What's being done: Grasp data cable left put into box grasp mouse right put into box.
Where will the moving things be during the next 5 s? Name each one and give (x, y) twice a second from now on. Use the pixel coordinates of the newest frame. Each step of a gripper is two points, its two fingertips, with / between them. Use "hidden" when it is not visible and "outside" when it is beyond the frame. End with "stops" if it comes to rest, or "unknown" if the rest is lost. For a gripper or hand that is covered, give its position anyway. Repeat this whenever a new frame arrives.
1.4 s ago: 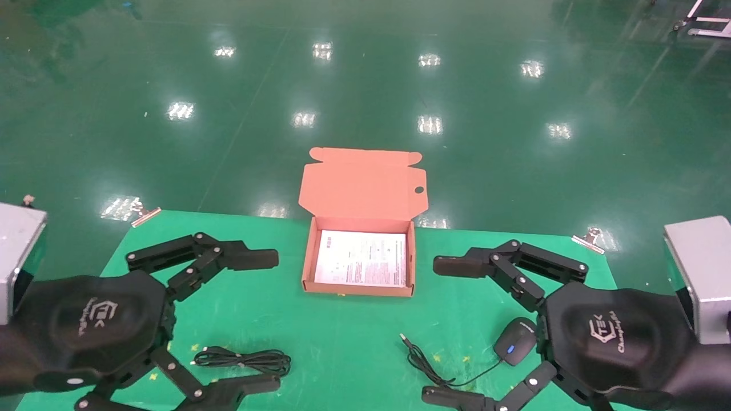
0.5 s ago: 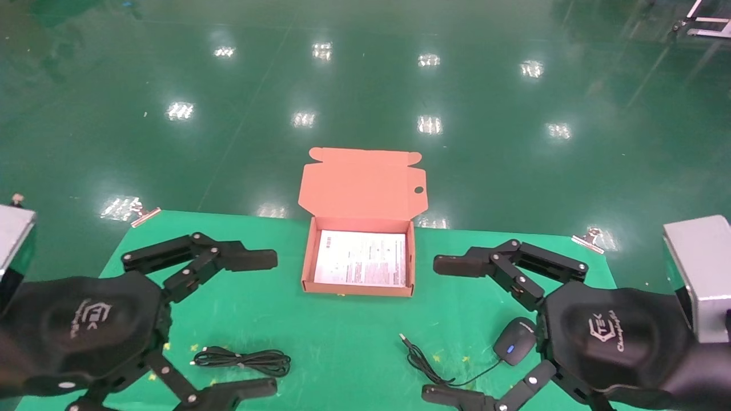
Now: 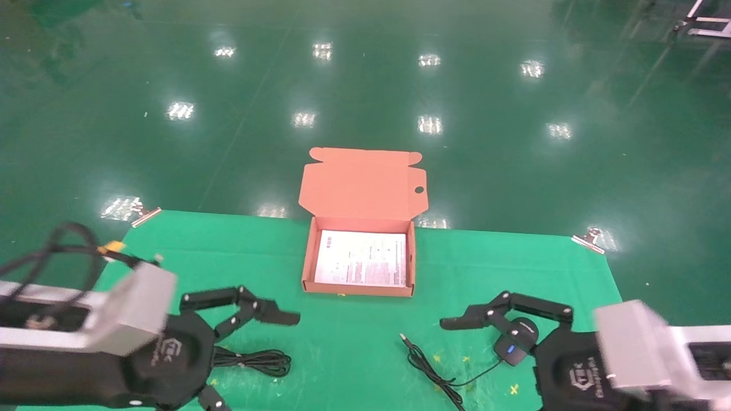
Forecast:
black coiled data cable: (242, 361) (242, 361) (242, 361) (242, 361) (242, 361) (242, 361) (242, 361) (242, 361) (242, 357) (228, 344) (229, 281)
black wired mouse: (515, 341) (515, 341) (515, 341) (515, 341) (515, 341) (515, 341) (515, 341) (515, 341) (515, 341) (513, 339) (475, 286)
robot's left gripper: outside/(292, 339) outside/(272, 380) (232, 410)/(248, 355) (241, 400)/(245, 350) (242, 392)/(241, 348) (234, 386)/(233, 343) (233, 383)/(232, 341) (234, 380)/(234, 344) (236, 373)/(236, 354) (227, 357)/(227, 350) (210, 282)/(209, 277)
robot's right gripper: outside/(452, 351) outside/(482, 405) outside/(496, 401) outside/(476, 381) outside/(452, 366) (446, 407)/(442, 359) (445, 409)/(442, 363) (444, 405)/(440, 366) (441, 396)/(439, 376) (442, 370)/(441, 364) (453, 233)/(453, 229)

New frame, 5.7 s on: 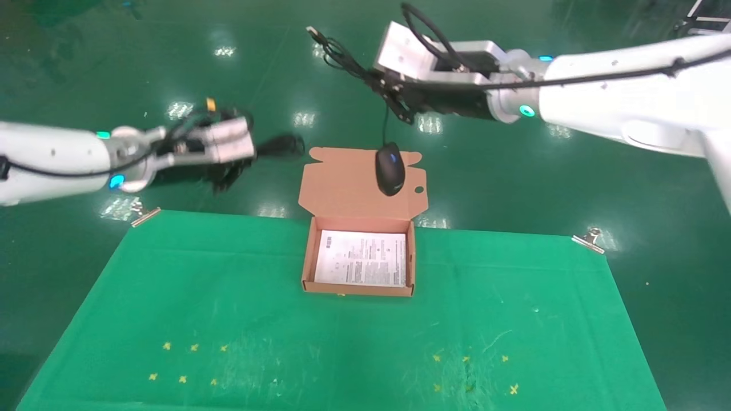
black coiled data cable: (256, 151) (246, 135) (220, 154) (215, 159) (211, 164) (216, 167) (220, 171) (240, 179) (316, 208) (358, 236) (358, 249)
black wired mouse: (389, 169) (355, 167) (365, 215) (343, 238) (326, 257) (335, 255) (344, 254) (352, 252) stops
robot's left gripper: (245, 163)/(243, 157) (241, 148)/(239, 143) (210, 170)/(209, 165) (198, 177)/(196, 172) (197, 178)/(195, 173) (197, 178)/(195, 173) (198, 178)/(196, 173) (235, 194)/(234, 188) (302, 217)/(302, 212) (347, 239)/(347, 234) (360, 248)/(360, 243)
robot's right gripper: (365, 90)/(367, 85) (348, 93)/(349, 88) (340, 152)/(341, 148) (316, 190)/(316, 186) (328, 220)/(329, 216) (353, 239)/(354, 236) (353, 241)/(357, 234) (367, 228)/(376, 212) (411, 210)/(427, 180) (450, 205)/(472, 166) (459, 205)/(482, 164)

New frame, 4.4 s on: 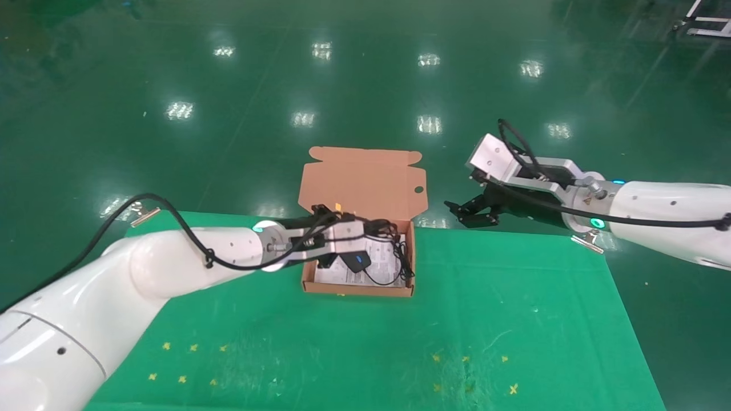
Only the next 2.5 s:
black coiled data cable: (358, 233) (358, 246) (358, 260) (359, 273) stops
robot's left gripper: (341, 235)/(341, 231) (359, 247)/(359, 242) (359, 248)/(359, 239) (341, 208)/(338, 185) (309, 145)/(289, 109) (321, 185)/(296, 149)
robot's right gripper: (445, 205)/(466, 167) (459, 205)/(482, 164) (458, 204)/(481, 164) (461, 179)/(485, 136) (463, 164)/(485, 116) (435, 222)/(457, 176)

